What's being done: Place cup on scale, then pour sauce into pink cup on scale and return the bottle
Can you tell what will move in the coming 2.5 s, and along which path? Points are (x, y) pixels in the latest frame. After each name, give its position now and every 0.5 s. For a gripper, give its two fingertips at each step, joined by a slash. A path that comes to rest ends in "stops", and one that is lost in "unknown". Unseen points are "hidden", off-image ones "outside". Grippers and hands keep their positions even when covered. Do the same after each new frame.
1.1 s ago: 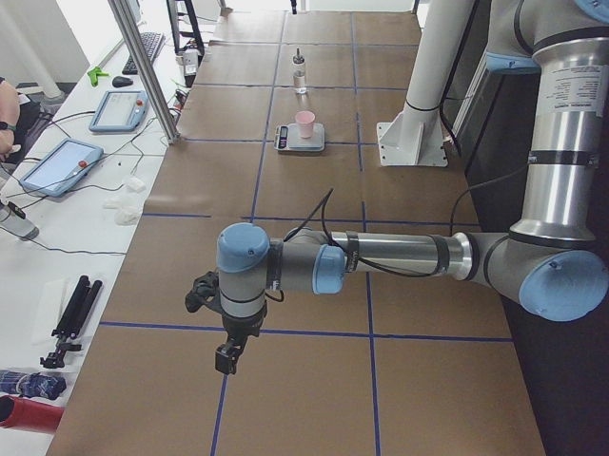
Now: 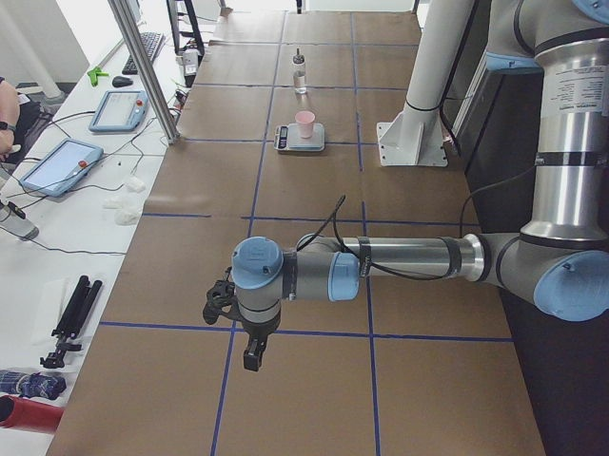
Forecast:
robot's left gripper: (257, 363)/(269, 327) (269, 351)/(275, 314) (269, 341)/(277, 305) stops

